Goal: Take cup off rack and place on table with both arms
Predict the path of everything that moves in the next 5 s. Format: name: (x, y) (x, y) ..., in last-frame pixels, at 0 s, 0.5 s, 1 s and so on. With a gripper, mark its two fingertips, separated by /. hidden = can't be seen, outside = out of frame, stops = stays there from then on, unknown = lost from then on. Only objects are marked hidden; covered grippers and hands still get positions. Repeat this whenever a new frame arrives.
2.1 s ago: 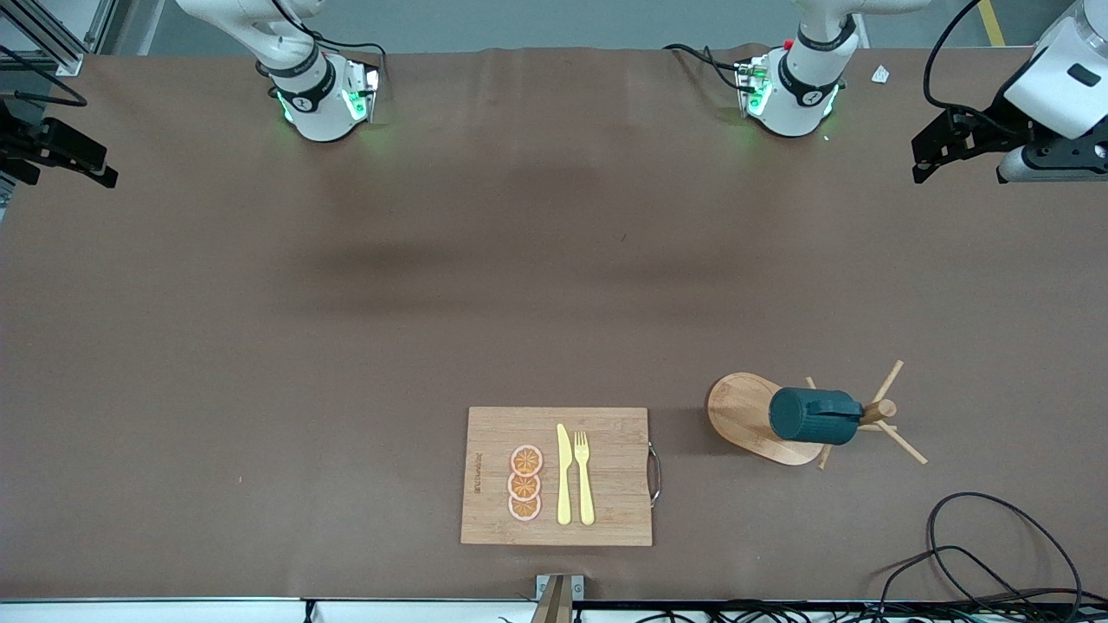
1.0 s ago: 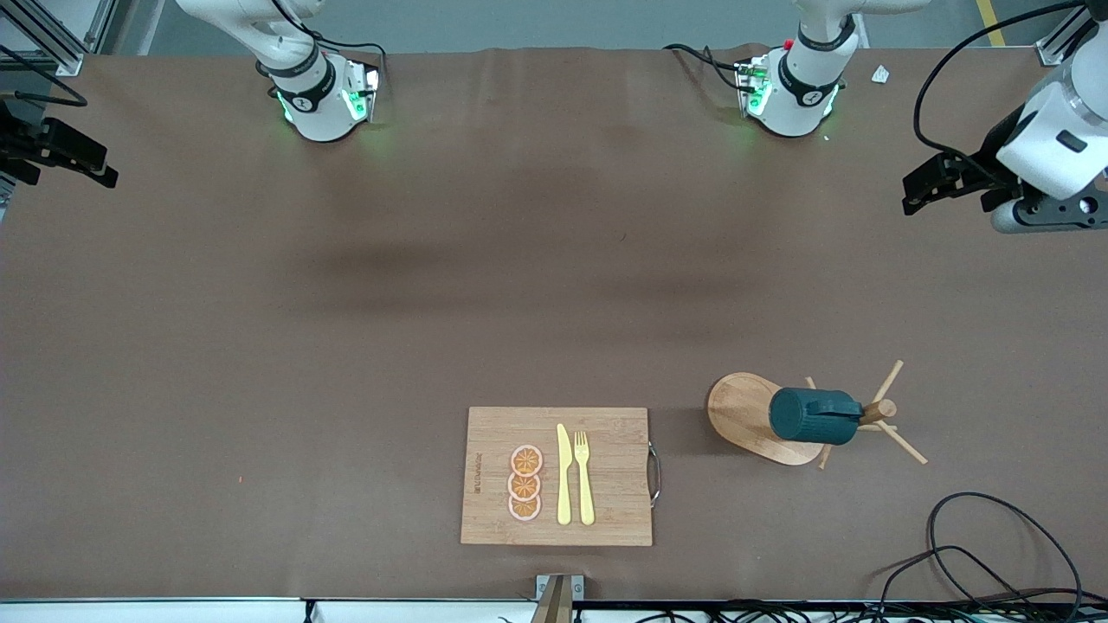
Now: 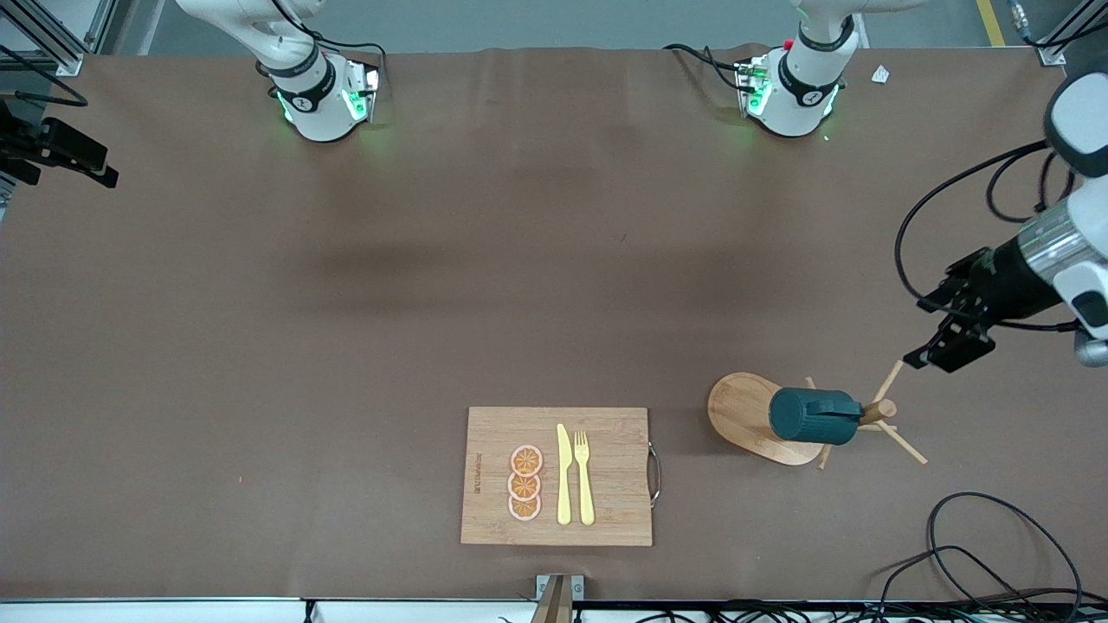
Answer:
dark teal cup: (815, 415) (815, 415) (815, 415) (815, 415) (815, 415) (815, 415) (814, 414) (812, 414) (779, 409) (677, 385) (551, 358)
robot's left gripper: (912, 358)/(925, 308) (868, 408)/(851, 348) (849, 421)/(826, 362) (834, 429)/(814, 372) (831, 435)/(811, 378) (829, 439)/(808, 383) (819, 438)/(801, 385) (811, 437)/(795, 389) (790, 441)/(775, 391) (675, 401)/(676, 353) (511, 357)/(545, 337)

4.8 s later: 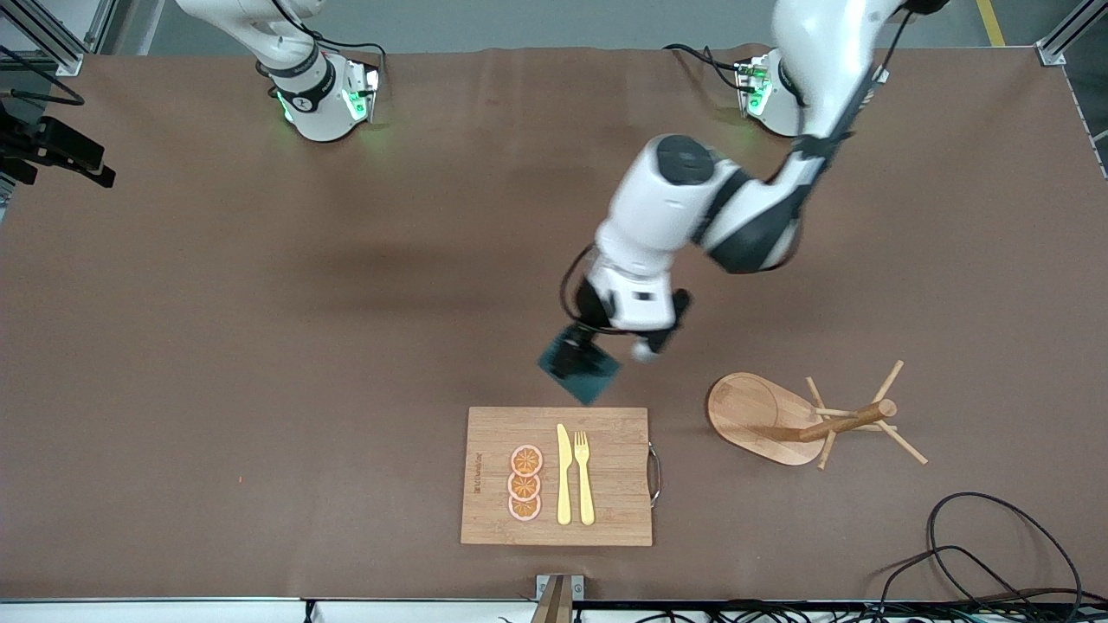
dark teal cup: (580, 365) (505, 345) (493, 324) (486, 315) (485, 308) (484, 301) (483, 298) (483, 298) (483, 298) (481, 299) (453, 305)
robot's left gripper: (556, 372)/(580, 341) (477, 333)/(517, 324) (472, 315)/(511, 314) (469, 310)/(507, 312) (464, 272)/(506, 273) (460, 232)/(500, 222) (501, 221)/(543, 194) (620, 304)/(659, 264) (734, 349)/(781, 309) (830, 345)/(895, 318) (949, 290)/(1027, 282)
robot's right gripper: (36, 178)/(109, 181) (33, 184)/(106, 188) (56, 243)/(122, 249) (87, 284)/(150, 288) (166, 300)/(224, 304) (276, 307)/(329, 312) (370, 307)/(420, 304) (411, 302)/(459, 298) (438, 298)/(476, 295) (454, 299)/(465, 298) (437, 310)/(439, 309)

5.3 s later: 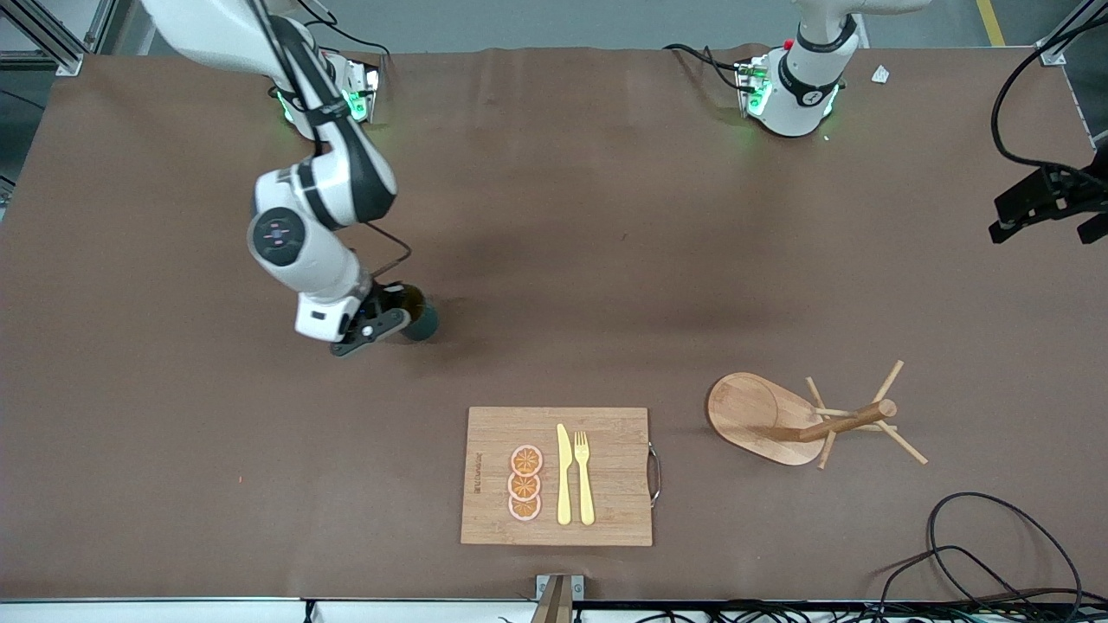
dark teal cup: (410, 313) (314, 315) (239, 318) (245, 316) stops
robot's left gripper: (994, 241)/(1075, 241) (971, 222)/(1050, 226) (940, 216)/(1016, 219) (918, 203)/(994, 208) (916, 197)/(992, 202) (918, 196)/(995, 201) (937, 196)/(1013, 199) (957, 193)/(1033, 193) (949, 190)/(1026, 192) stops
robot's right gripper: (390, 321)/(392, 320) (285, 329)/(287, 327) (220, 333)/(221, 332) (225, 330)/(226, 328) (230, 331)/(233, 326) (211, 344)/(234, 309) (198, 337)/(240, 304) (167, 318)/(221, 304) (134, 290)/(192, 287) (100, 249)/(163, 249) (81, 238)/(147, 239)

